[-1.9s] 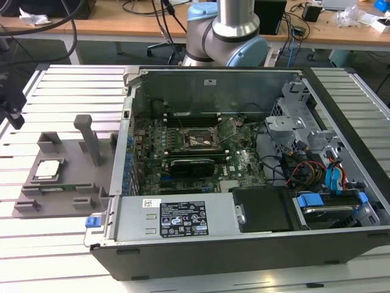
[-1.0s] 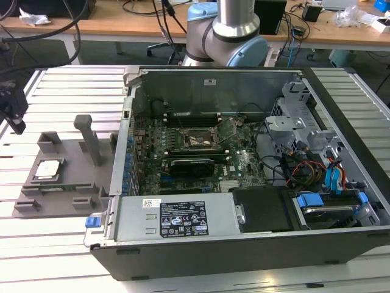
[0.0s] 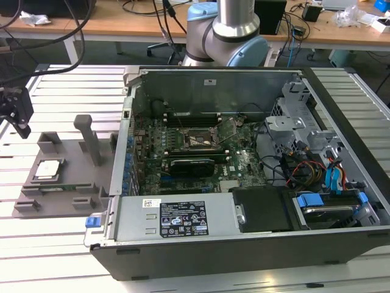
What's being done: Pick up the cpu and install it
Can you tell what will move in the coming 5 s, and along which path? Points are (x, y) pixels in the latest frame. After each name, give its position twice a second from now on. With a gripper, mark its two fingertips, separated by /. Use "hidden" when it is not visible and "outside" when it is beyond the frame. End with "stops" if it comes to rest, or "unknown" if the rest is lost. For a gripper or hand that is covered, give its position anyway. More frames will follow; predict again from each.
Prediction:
gripper: (28, 139)/outside (30, 140)/outside (30, 141)/(0, 142) (31, 142)/(1, 143) (32, 143)/(2, 144) (33, 144)/(3, 145) (34, 146)/(5, 147) (35, 148)/(6, 148) (36, 149)/(7, 150) (37, 150)/(8, 151) (38, 152)/(10, 153)

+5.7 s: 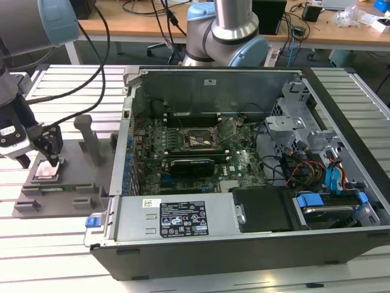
gripper: (57, 166)/(30, 168) (58, 168)/(32, 170) (59, 169)/(34, 170) (61, 171)/(36, 172) stops

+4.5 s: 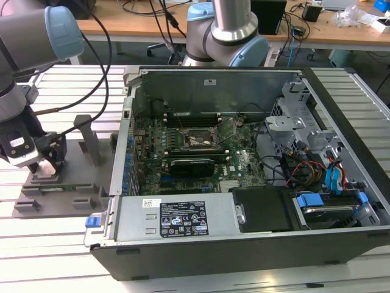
silver square CPU: (46, 167) (46, 166) (45, 166) (44, 165) (43, 165) (42, 164) (40, 162) (39, 161) (38, 160) (36, 158) (35, 157)
gripper: (60, 171)/(38, 173) (59, 170)/(38, 172) (59, 170)/(37, 171) (58, 169)/(37, 171) (58, 169)/(36, 170) (57, 168)/(35, 169) (55, 166)/(33, 168) (54, 165)/(32, 166) (53, 163)/(30, 165) stops

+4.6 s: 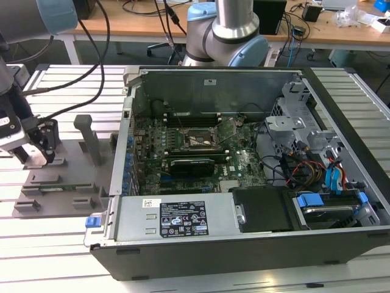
silver square CPU: (35, 158) (34, 157) (33, 155) (30, 153) (28, 151) (26, 149) (24, 146) (22, 143) (20, 141) (18, 139) (16, 136)
gripper: (52, 162)/(29, 163) (51, 161)/(28, 163) (50, 160)/(26, 161) (47, 156)/(23, 158) (46, 154)/(22, 156) (45, 152)/(20, 154) (43, 150)/(18, 151) (41, 147)/(16, 148) (39, 144)/(13, 145) (38, 142)/(12, 143) (36, 140)/(10, 141)

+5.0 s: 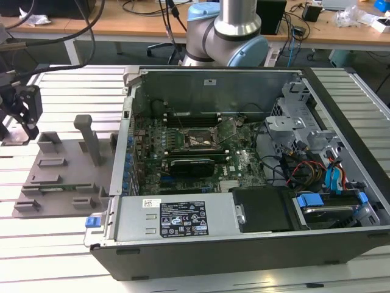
silver square CPU: (16, 136) (14, 134) (12, 132) (10, 129) (8, 126) (6, 124) (4, 121) (2, 118) (1, 115) (0, 112) (0, 104)
gripper: (36, 140)/(10, 141) (35, 138)/(8, 139) (33, 136)/(7, 137) (32, 133)/(4, 134) (30, 131)/(2, 132) (28, 128)/(0, 129) (27, 126)/outside (26, 124)/outside (24, 121)/outside (21, 117)/outside (16, 109)/outside

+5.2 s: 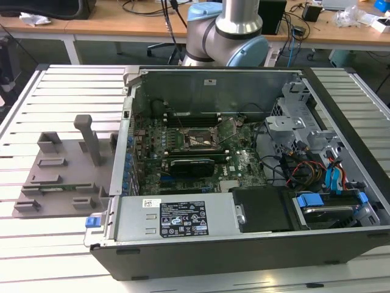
silver square CPU: (0, 101) (0, 98) (0, 97) (0, 97) (3, 97) (11, 97) (19, 97) (28, 97) (37, 97) (48, 97) (57, 97)
gripper: (15, 107)/outside (17, 103)/outside (16, 103)/outside (20, 103)/outside (27, 103)/outside (35, 103)/(5, 104) (43, 103)/(13, 104) (52, 103)/(23, 103) (60, 103)/(31, 103) (70, 103)/(42, 103) (79, 103)/(51, 103)

